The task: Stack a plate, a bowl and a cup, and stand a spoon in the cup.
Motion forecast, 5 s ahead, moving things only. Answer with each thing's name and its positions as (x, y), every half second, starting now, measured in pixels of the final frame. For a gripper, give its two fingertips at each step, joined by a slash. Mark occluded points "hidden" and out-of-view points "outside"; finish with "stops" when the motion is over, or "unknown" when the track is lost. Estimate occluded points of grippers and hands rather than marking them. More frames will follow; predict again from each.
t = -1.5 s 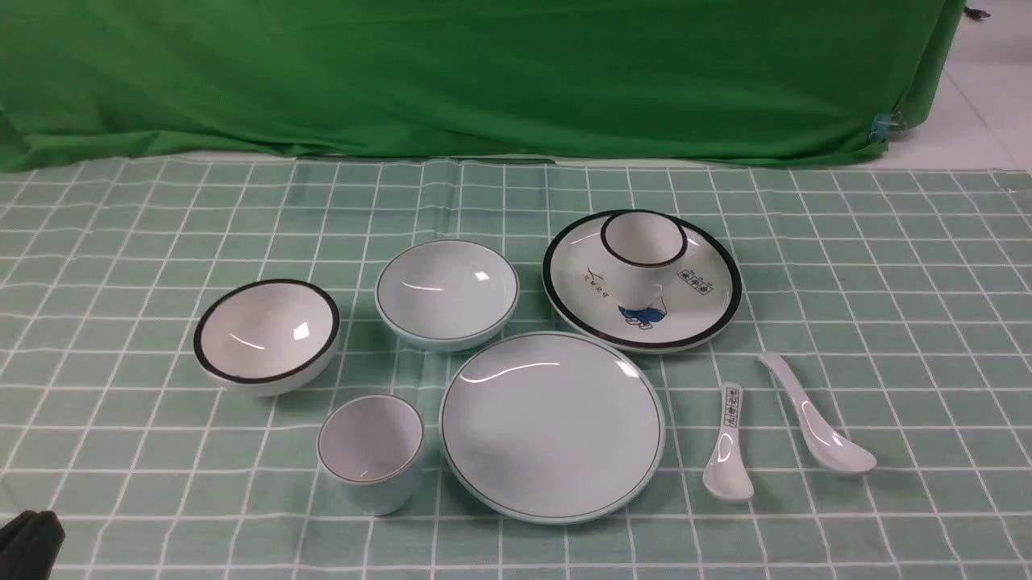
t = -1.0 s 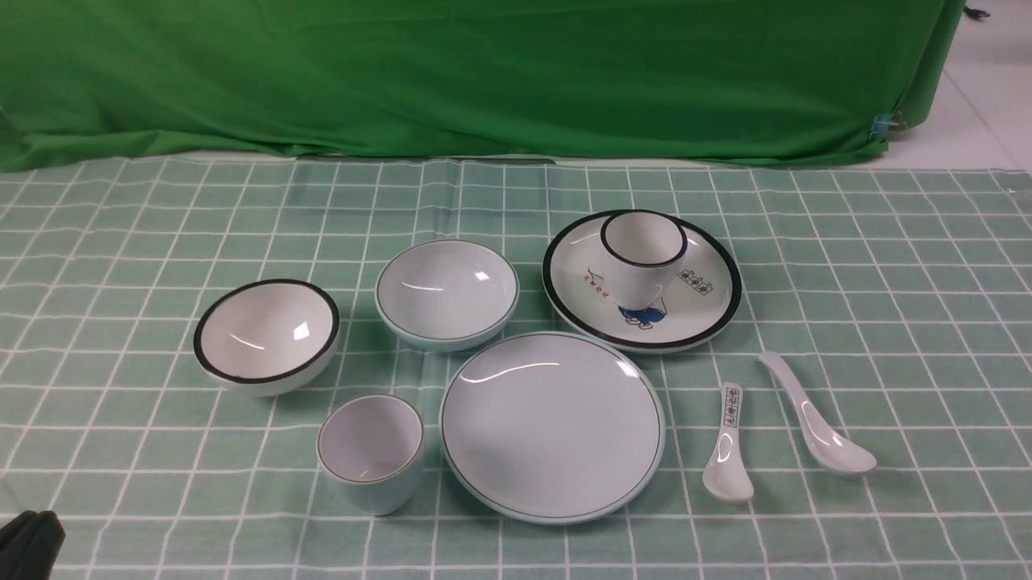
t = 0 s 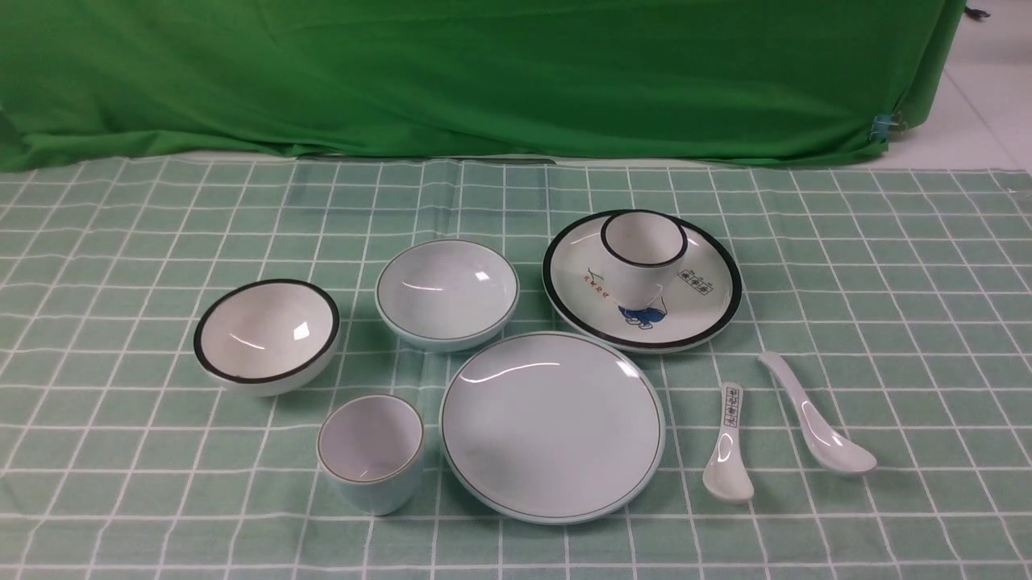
pale blue bowl: (447, 295) (447, 295) (447, 295) (447, 295) (447, 295) (447, 295) (442, 288) (480, 266) (526, 380) (544, 407) (549, 409)
robot's left gripper: outside (182, 376)/(184, 377) (380, 392)/(381, 393) (435, 313)/(436, 317) (446, 311)/(446, 359) (448, 327)/(444, 361) (450, 344)/(450, 348) (493, 318)/(494, 321) (563, 438)/(564, 442) (564, 451)/(564, 456) (563, 433)/(571, 487)

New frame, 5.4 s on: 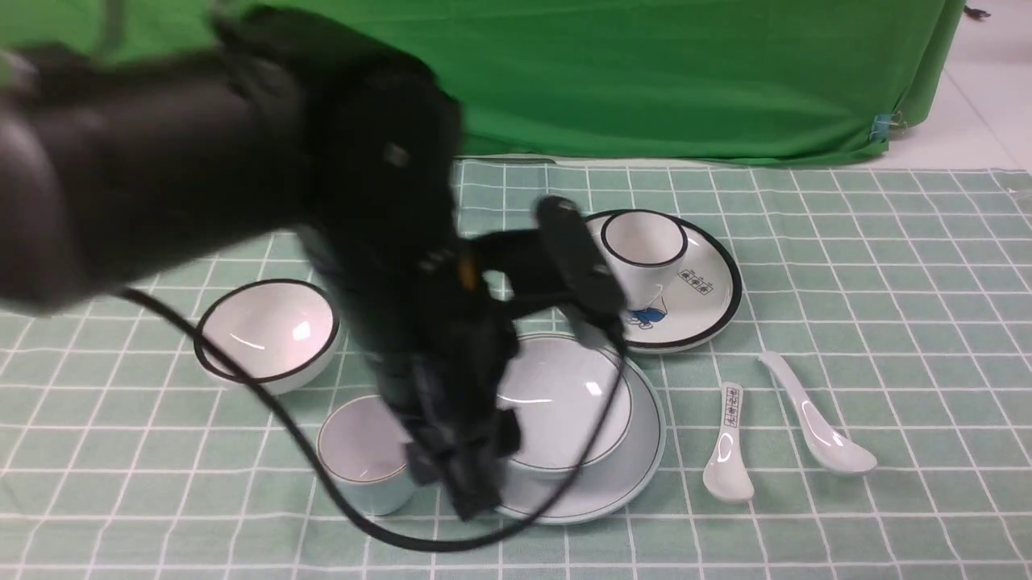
pale blue cup: (371, 453) (371, 453) (371, 453) (477, 383) (533, 367) (547, 378) (555, 383) stops
robot's left gripper: (475, 421)/(494, 479) (365, 457)/(379, 512) (378, 477)/(385, 505) (490, 386)/(491, 390) (552, 402)/(552, 405) (560, 415)/(561, 424) (564, 324)/(586, 381) (405, 280)/(407, 283) (293, 383)/(294, 385) (294, 393)/(296, 395) (295, 400)/(296, 402)
robot's right gripper: outside outside outside outside outside outside (944, 500)/(1000, 480) (811, 366)/(854, 348) (774, 373)/(810, 360) (762, 385)/(795, 372) (776, 355)/(792, 348)

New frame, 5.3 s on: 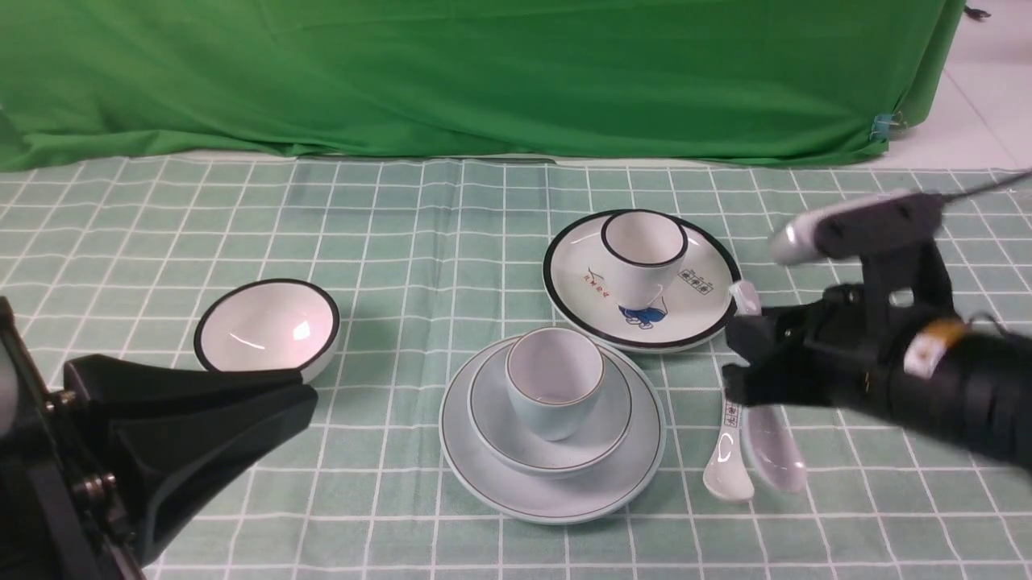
plain white spoon: (764, 392) (632, 335) (553, 261) (545, 308) (539, 337) (532, 343) stops
robot's left gripper: (292, 397)/(293, 399) (290, 396)/(291, 398) (290, 396)/(291, 398) (288, 394)/(289, 396) (291, 397)/(292, 399) (194, 366)/(195, 368) (252, 504)/(254, 506) outside stops
robot's right gripper: (744, 312)/(765, 304) (620, 263)/(642, 253) (543, 198)/(564, 187) (528, 249)/(547, 238) (522, 262)/(556, 242) (539, 305)/(572, 277) (705, 440)/(710, 435) (759, 392)/(764, 387) outside outside outside

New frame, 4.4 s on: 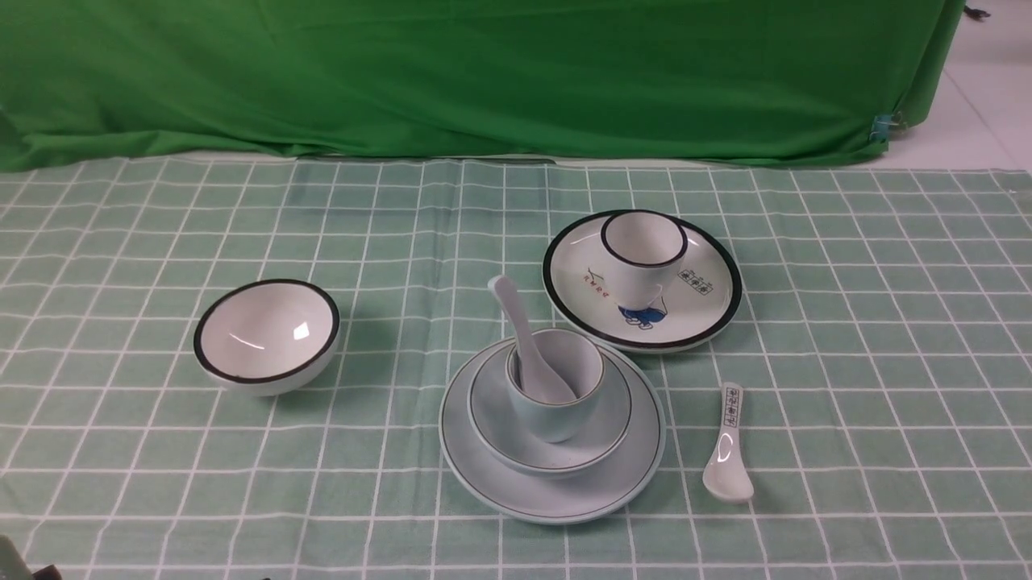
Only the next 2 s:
robot's left gripper: outside outside (223, 530)/(225, 531) (12, 527)/(14, 527) (17, 532)/(20, 532)

